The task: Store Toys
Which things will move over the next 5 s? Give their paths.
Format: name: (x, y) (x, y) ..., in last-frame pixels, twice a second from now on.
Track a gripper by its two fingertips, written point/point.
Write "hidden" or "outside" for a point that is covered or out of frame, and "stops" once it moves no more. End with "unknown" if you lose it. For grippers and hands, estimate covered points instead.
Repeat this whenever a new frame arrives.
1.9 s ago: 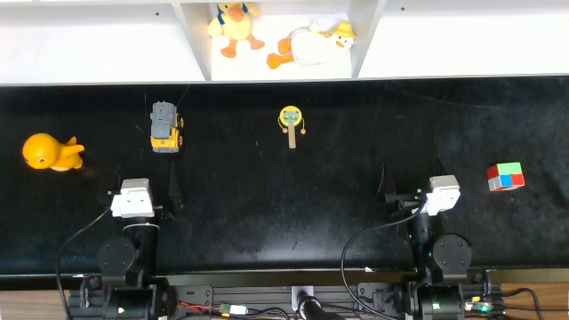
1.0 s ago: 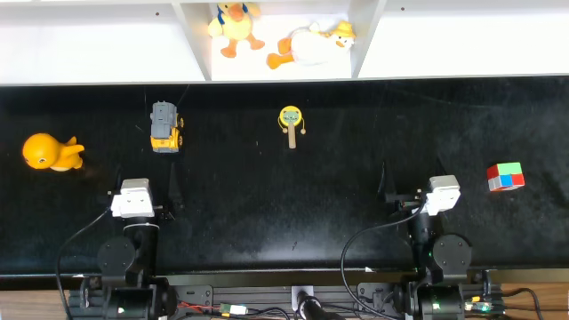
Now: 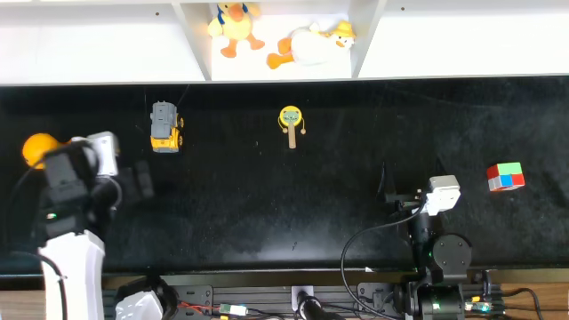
orange dinosaur toy: (53, 153) (53, 153) (53, 153) (53, 153) (53, 153) (53, 153) (53, 153) (53, 153) (42, 121) (42, 94) (51, 71)
robot's left gripper: (102, 180)/(147, 168) (79, 175)/(126, 173) (65, 171)/(118, 170) (46, 171)/(98, 165) (5, 179)/(57, 167) (5, 167)/(53, 155) (13, 162)/(57, 152) (34, 151)/(45, 150) (25, 139)/(31, 138) (14, 81)/(19, 81) (32, 69)/(37, 68)

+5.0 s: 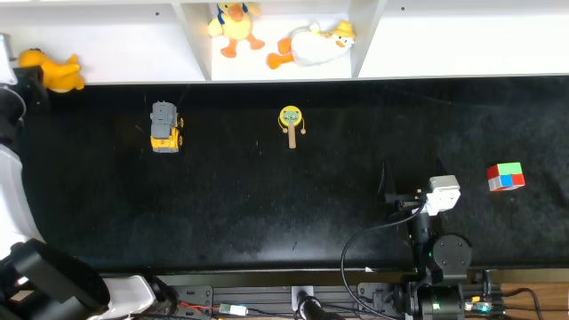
orange dinosaur toy: (51, 71) (49, 65) (48, 58) (50, 54) stops
robot's left gripper: (32, 69)/(37, 68) (29, 56)/(34, 56) (31, 56)/(35, 55) (31, 54)/(36, 53) (28, 50)/(54, 44) (18, 54)/(65, 43) (14, 53)/(61, 41) (13, 59)/(62, 48) (38, 112)/(89, 100) (132, 147)/(177, 146) (139, 139)/(181, 137)

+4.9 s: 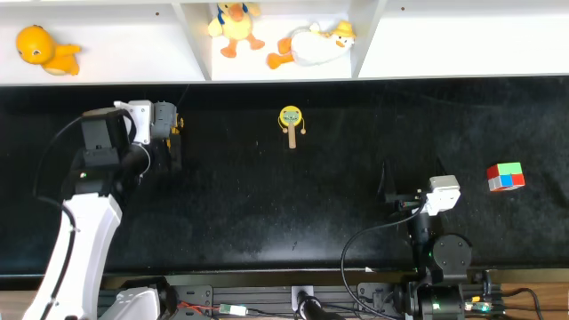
grey and yellow toy truck: (166, 127) (164, 126) (163, 126) (159, 110) (154, 84) (149, 58) (147, 49) stops
robot's left gripper: (139, 141)/(182, 140) (140, 132)/(182, 131) (151, 127)/(172, 127) (150, 130)/(170, 130) (136, 110)/(158, 110) (133, 55)/(155, 56) (124, 53)/(168, 53) (121, 99)/(168, 100) (103, 124)/(158, 125) (133, 162)/(182, 166) (132, 162)/(182, 166)

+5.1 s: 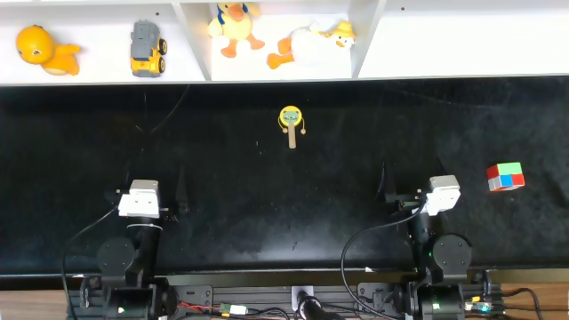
robot's right gripper: (387, 161)/(437, 157) (387, 161)/(437, 157) (393, 168)/(440, 175) (335, 195)/(382, 198) (298, 177)/(342, 182) (282, 151)/(324, 155) (270, 139)/(310, 137) (274, 144)/(309, 141) (290, 143)/(295, 143) (347, 161)/(352, 162) (423, 124)/(429, 125)

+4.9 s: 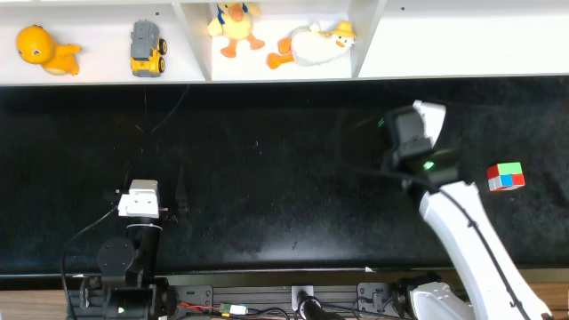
yellow rattle drum: hidden (403, 52) (397, 46) (390, 39) stops
robot's right gripper: (417, 148)/(422, 149) (414, 79)/(419, 78) (390, 61)/(401, 57) (380, 85)/(423, 71) (409, 154)/(459, 143) (407, 132)/(460, 123) (509, 172)/(565, 176) (522, 190)/outside (492, 170)/(535, 162) (483, 181)/(526, 173) (485, 182)/(528, 178)

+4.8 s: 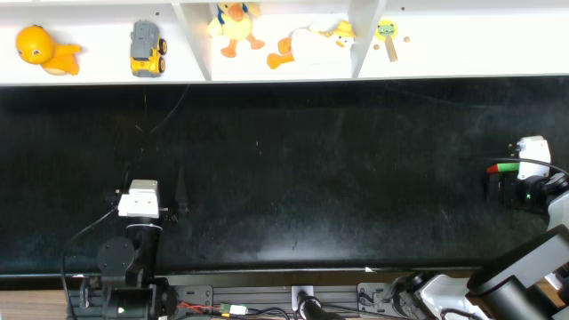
multicoloured puzzle cube: (506, 177) (504, 176) (511, 155) (518, 102) (506, 60) (493, 46) (483, 47) stops
robot's right gripper: (485, 183)/(529, 176) (492, 181)/(521, 179) (493, 173)/(516, 172) (516, 94)/(541, 91) (497, 59)/(521, 54) (486, 48)/(510, 43) (468, 51)/(511, 44) (459, 92)/(506, 85) (401, 106)/(450, 104) (399, 146)/(446, 153) (406, 155)/(454, 163)

